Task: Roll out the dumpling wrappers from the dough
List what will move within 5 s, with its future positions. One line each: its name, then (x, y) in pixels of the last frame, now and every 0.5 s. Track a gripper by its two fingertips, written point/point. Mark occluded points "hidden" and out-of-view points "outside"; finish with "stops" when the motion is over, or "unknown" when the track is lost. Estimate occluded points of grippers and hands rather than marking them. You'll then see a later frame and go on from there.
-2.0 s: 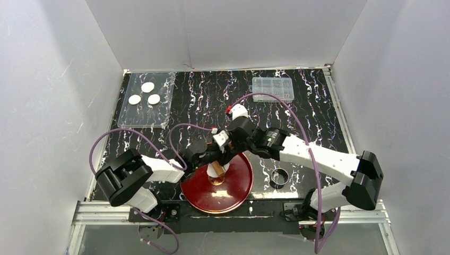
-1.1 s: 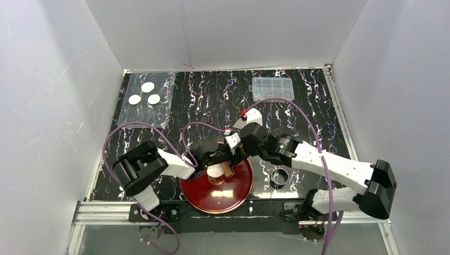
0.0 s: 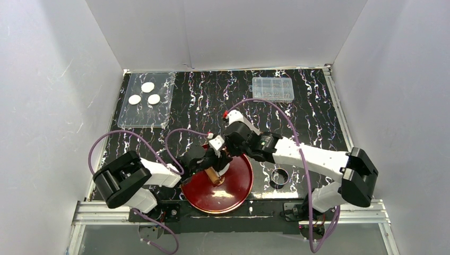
wooden rolling pin: (210, 170) (222, 160) (215, 169) (210, 170) (222, 162) (219, 167) (213, 168) (213, 161) (209, 166) (206, 168) (210, 162)
left gripper: (213, 161)/(217, 170) (224, 153)/(227, 162) (219, 160)/(222, 169) (214, 162)/(218, 170) (224, 156)/(227, 164) (222, 159)/(225, 167) (216, 159)/(220, 167) (216, 154)/(220, 162) (212, 158)/(216, 167) (209, 161)/(213, 169) (213, 155)/(217, 164)
right gripper: (207, 156)/(214, 153) (217, 149)/(224, 146) (212, 155)/(219, 152) (207, 156)/(214, 153) (217, 150)/(224, 147) (215, 154)/(222, 151) (209, 154)/(216, 151) (209, 149)/(216, 146) (205, 153)/(212, 150) (202, 155)/(209, 152) (206, 151)/(213, 148)

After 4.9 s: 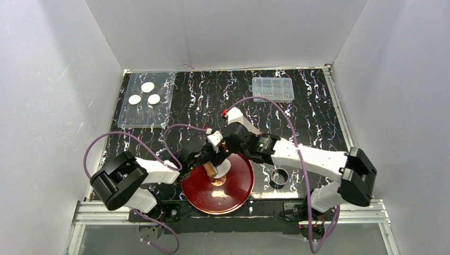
wooden rolling pin: (207, 162) (223, 162) (229, 163) (233, 161) (231, 162) (226, 165) (221, 168) (221, 167) (227, 164) stops
left gripper: (210, 155)/(214, 163) (226, 156)/(229, 164) (232, 157)/(234, 166) (236, 155)/(238, 164) (234, 156)/(236, 164) (229, 158)/(231, 167) (223, 161)/(227, 169) (224, 161)/(227, 169) (229, 158)/(232, 166) stops
right gripper: (203, 151)/(210, 148) (219, 150)/(226, 148) (225, 151)/(232, 149) (229, 149)/(236, 148) (227, 150)/(234, 149) (221, 152)/(229, 151) (216, 155)/(224, 153) (217, 154)/(224, 152) (222, 151)/(230, 150) stops

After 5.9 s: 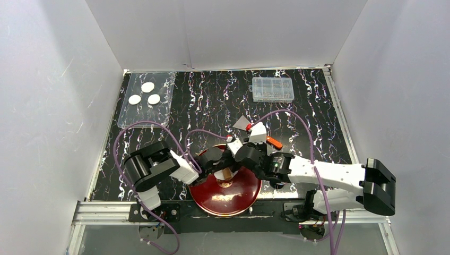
wooden rolling pin: (225, 164) (218, 167) (213, 168) (218, 164) (226, 160) (223, 163) (220, 166) (217, 168) (215, 164) (216, 159) (225, 155)
left gripper: (228, 159)/(230, 168) (221, 161)/(223, 170) (216, 162)/(219, 170) (221, 159)/(224, 167) (228, 154)/(233, 162) (226, 156)/(230, 164) (223, 158)/(227, 166) (221, 159)/(225, 168) (219, 156)/(223, 165) (218, 152)/(222, 160) (227, 148)/(231, 157)
right gripper: (221, 151)/(229, 150) (214, 154)/(221, 152) (209, 155)/(216, 153) (214, 152)/(221, 150) (221, 149)/(228, 146) (218, 151)/(225, 148) (215, 153)/(222, 150) (212, 155)/(219, 152) (211, 152)/(218, 149) (211, 148)/(218, 145) (220, 145)/(227, 142)

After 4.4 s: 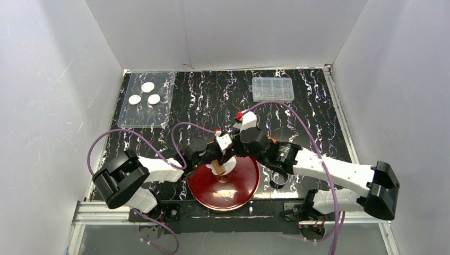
wooden rolling pin: (214, 159) (224, 156) (227, 156) (219, 162) (212, 166) (225, 155) (227, 156) (222, 160) (215, 163) (216, 159) (221, 156)
left gripper: (217, 152)/(221, 161) (226, 149)/(230, 157) (228, 149)/(233, 158) (222, 155)/(226, 163) (215, 158)/(219, 167) (227, 149)/(230, 157) (229, 151)/(232, 159) (224, 155)/(227, 163) (217, 157)/(221, 166) (219, 152)/(222, 161) (224, 150)/(226, 158)
right gripper: (210, 148)/(217, 145) (219, 145)/(226, 142) (221, 145)/(228, 142) (215, 150)/(222, 147) (208, 153)/(215, 150) (220, 144)/(227, 141) (222, 144)/(229, 142) (217, 148)/(224, 145) (211, 151)/(218, 149) (212, 147)/(219, 145) (217, 144)/(224, 142)

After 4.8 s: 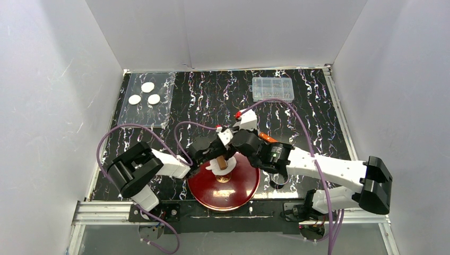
wooden rolling pin: (219, 154) (225, 159) (216, 163) (213, 159) (219, 155) (228, 158) (221, 161) (216, 161) (217, 159) (230, 157) (236, 157)
left gripper: (221, 148)/(224, 156) (227, 153)/(230, 161) (218, 157)/(221, 165) (216, 152)/(219, 161) (222, 149)/(225, 157) (230, 153)/(233, 162) (223, 156)/(226, 164) (219, 155)/(222, 164) (220, 154)/(222, 162) (231, 152)/(234, 161) (238, 154)/(241, 162)
right gripper: (214, 143)/(221, 141) (220, 146)/(227, 144) (211, 150)/(218, 148) (209, 147)/(216, 145) (215, 143)/(222, 141) (223, 146)/(230, 144) (216, 149)/(224, 146) (212, 149)/(219, 147) (212, 147)/(220, 145) (224, 146)/(232, 144) (232, 147)/(240, 145)

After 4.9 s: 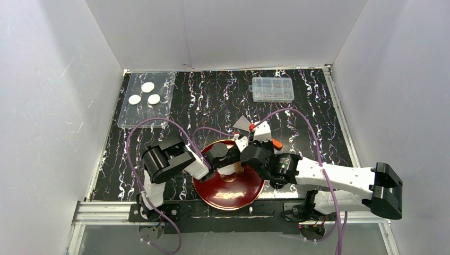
red round plate: (229, 175) (234, 175) (239, 176) (243, 175) (244, 177) (244, 177) (243, 177) (243, 177) (240, 177) (235, 179) (234, 179)
flattened white dough: (228, 166) (233, 166) (239, 167) (243, 166) (243, 168) (243, 168) (243, 168) (243, 168) (240, 168) (234, 169) (233, 169)
left gripper: (238, 154)/(240, 162) (244, 155)/(246, 164) (250, 157)/(252, 166) (255, 157)/(256, 165) (249, 154)/(250, 163) (250, 155)/(251, 163) (251, 155)/(252, 164) (250, 156)/(251, 164) (246, 157)/(247, 166) (241, 158)/(243, 166) (240, 155)/(241, 163)
right gripper: (231, 147)/(239, 145) (238, 148)/(245, 147) (244, 149)/(252, 149) (249, 150)/(256, 149) (243, 147)/(251, 147) (244, 148)/(252, 147) (244, 148)/(252, 148) (244, 149)/(251, 148) (240, 149)/(248, 149) (236, 150)/(243, 149) (234, 148)/(242, 147)

